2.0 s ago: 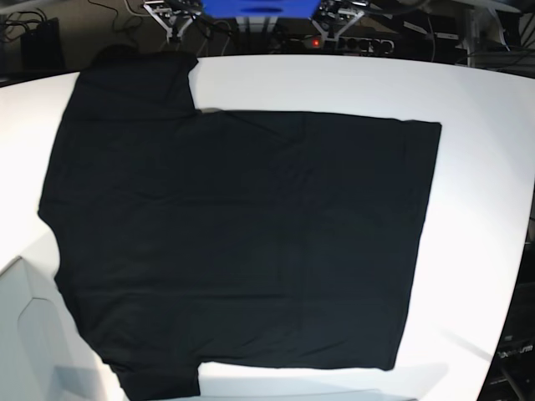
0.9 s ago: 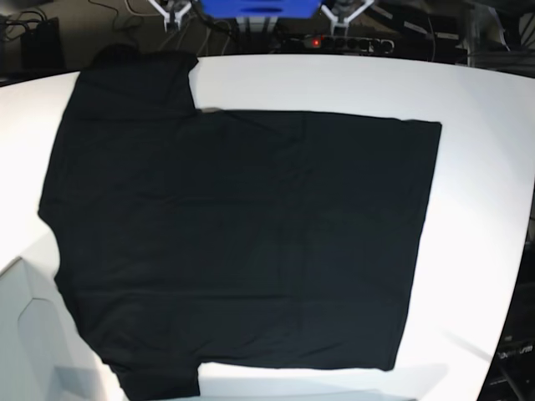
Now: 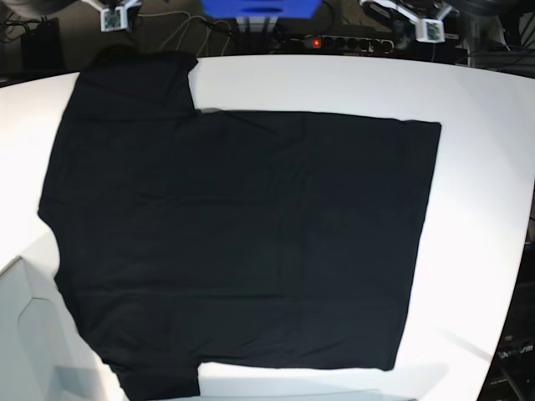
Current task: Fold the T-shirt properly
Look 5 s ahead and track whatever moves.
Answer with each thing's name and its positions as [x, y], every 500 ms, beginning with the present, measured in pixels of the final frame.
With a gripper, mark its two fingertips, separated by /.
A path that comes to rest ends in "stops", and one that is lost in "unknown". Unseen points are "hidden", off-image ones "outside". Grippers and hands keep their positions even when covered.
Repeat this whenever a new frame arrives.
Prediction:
black T-shirt: [227, 227] [227, 227] [227, 227] [227, 227] [227, 227] [229, 225] [230, 221] [232, 218] stops
robot's left gripper: [399, 44]/[399, 44] [453, 105]/[427, 110] [451, 123]/[429, 132] [438, 130]/[420, 137] [430, 130]/[429, 130] [428, 122]/[427, 123] [434, 113]/[433, 114] [434, 113]/[434, 113] [435, 120]/[434, 120] [448, 124]/[447, 124] [448, 123]/[447, 123]
robot's right gripper: [134, 28]/[132, 28] [140, 67]/[117, 69] [140, 73]/[116, 75] [139, 73]/[116, 75] [105, 90]/[76, 90] [89, 107]/[61, 108] [87, 100]/[61, 100] [91, 101]/[76, 103] [74, 104]/[72, 104] [76, 98]/[64, 101] [85, 87]/[66, 90]

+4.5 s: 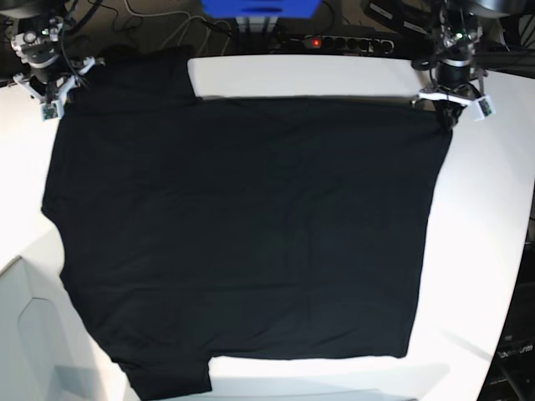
black T-shirt: [232, 216] [232, 216] [232, 215] [231, 214] [228, 214] [229, 237] [231, 259] [231, 265] stops
robot's left gripper: [448, 124]/[447, 124] [448, 123]/[447, 123] [447, 119]/[446, 120] [447, 120]/[446, 120] [450, 138]/[449, 139] [459, 191]/[458, 191] [454, 225]/[454, 225] [453, 233]/[452, 233] [451, 238]/[450, 238] [437, 240]/[436, 240] [439, 248]/[438, 248]
robot's right gripper: [76, 98]/[64, 101] [85, 87]/[66, 90] [85, 98]/[75, 99] [61, 93]/[59, 93] [60, 133]/[58, 133] [68, 201]/[66, 202] [68, 246]/[67, 246] [98, 265]/[96, 266] [89, 264]/[87, 264] [77, 262]/[76, 262] [76, 267]/[74, 267]

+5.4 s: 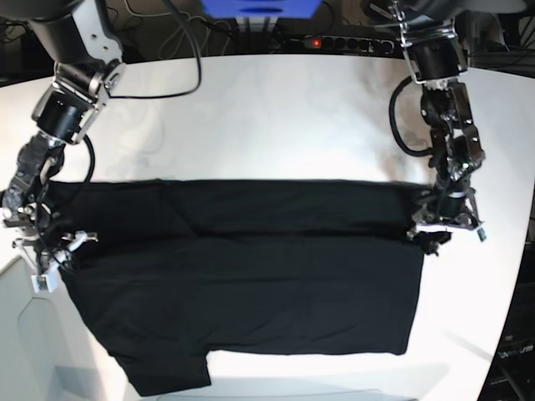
black T-shirt: [231, 269] [232, 270] [233, 270] [233, 269] [233, 268] [233, 263] [234, 261] [236, 270] [236, 282] [233, 263] [231, 230]
robot's left gripper: [442, 245]/[431, 253] [454, 213]/[437, 227] [444, 195]/[428, 209] [418, 206]/[417, 207] [419, 202]/[418, 202] [419, 194]/[418, 194] [442, 182]/[441, 183] [448, 232]/[447, 233] [445, 233]/[444, 234] [448, 222]/[447, 222] [443, 183]/[442, 184]
robot's right gripper: [77, 266]/[74, 266] [82, 259]/[59, 262] [89, 234]/[67, 238] [55, 217]/[34, 218] [64, 198]/[45, 198] [57, 189]/[51, 189] [48, 179]/[44, 179] [43, 268]/[39, 269] [41, 273]/[37, 273] [28, 262]/[25, 263] [25, 199]/[21, 200]

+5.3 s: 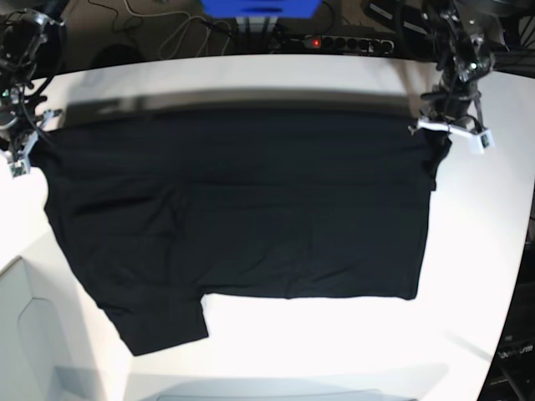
black T-shirt: [231, 210] [231, 183] [231, 174] stops
robot's left gripper: [437, 145]/[437, 145] [429, 109]/[429, 110] [429, 100]/[428, 101] [428, 95]/[427, 95] [433, 86]/[421, 92] [480, 116]/[461, 131] [473, 197]/[453, 213] [455, 238]/[434, 255] [440, 252]/[415, 264] [430, 253]/[405, 264] [426, 255]/[412, 261]
robot's right gripper: [31, 148]/[27, 149] [40, 102]/[36, 103] [42, 92]/[38, 93] [42, 93]/[38, 94] [41, 97]/[30, 100] [18, 134]/outside [82, 251]/[64, 255] [98, 277]/[79, 276] [96, 265]/[78, 263] [95, 262]/[87, 261] [93, 262]/[91, 262]

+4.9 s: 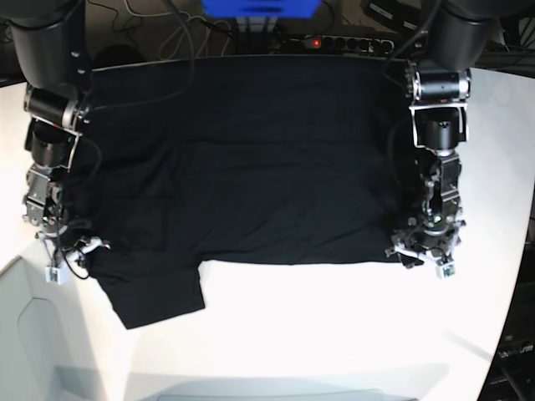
black T-shirt: [232, 170] [232, 170] [230, 171] [230, 157] [230, 143] [231, 132] [231, 129] stops
robot's left gripper: [430, 254]/[407, 263] [417, 258]/[416, 258] [425, 260]/[423, 260] [433, 243]/[432, 244] [450, 200]/[449, 201] [452, 162]/[451, 163] [448, 149]/[447, 149] [445, 142]/[444, 142] [443, 140]/[442, 141] [452, 135]/[433, 146] [456, 136]/[437, 148]
robot's right gripper: [93, 262]/[91, 262] [93, 263]/[91, 263] [77, 271]/[75, 271] [67, 258]/[64, 258] [53, 221]/[51, 221] [55, 186]/[53, 186] [59, 162]/[57, 162] [64, 150]/[62, 151] [56, 160]/[33, 161] [103, 218]/[81, 222] [108, 213]/[87, 216]

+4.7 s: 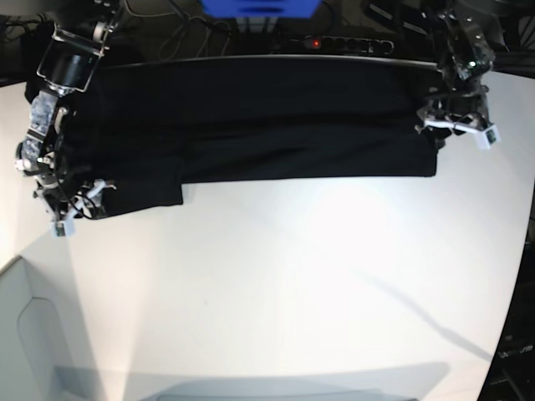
robot's left gripper: [457, 136]/[437, 148] [456, 137]/[437, 149] [457, 138]/[437, 150] [458, 146]/[438, 158] [458, 149]/[439, 161] [458, 143]/[438, 155] [458, 139]/[438, 151] [457, 132]/[437, 144] [456, 131]/[436, 142] [455, 126]/[432, 140] [441, 121]/[418, 133]
robot's right gripper: [107, 215]/[86, 217] [100, 212]/[98, 213] [91, 205]/[89, 205] [74, 144]/[72, 144] [53, 110]/[50, 110] [55, 130]/[53, 130] [54, 149]/[52, 149] [42, 140]/[25, 135] [87, 133]/[68, 132] [100, 126]/[82, 125] [100, 127]/[83, 125]

